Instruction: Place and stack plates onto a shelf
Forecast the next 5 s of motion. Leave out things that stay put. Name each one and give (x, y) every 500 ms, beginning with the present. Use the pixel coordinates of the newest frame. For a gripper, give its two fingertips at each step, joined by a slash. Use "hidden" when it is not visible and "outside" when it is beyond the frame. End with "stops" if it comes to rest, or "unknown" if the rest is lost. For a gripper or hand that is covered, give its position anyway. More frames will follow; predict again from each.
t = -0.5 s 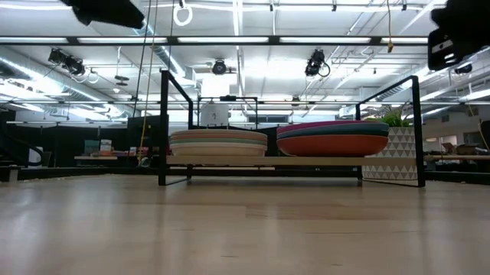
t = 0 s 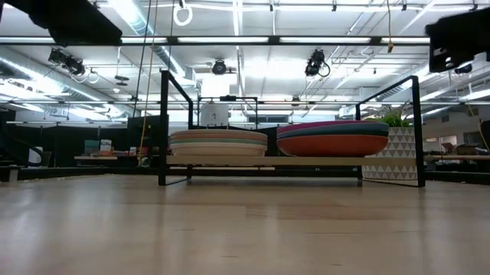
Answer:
robot's left gripper: (123, 41)/(123, 34) (105, 60)/(104, 53) (101, 73)/(98, 67) (100, 9)/outside outside (109, 59)/(96, 54) (56, 50)/(25, 45) (89, 64)/(68, 60) (90, 59)/(69, 55) stops
robot's right gripper: (444, 19)/(432, 25) outside outside outside outside outside outside outside stops

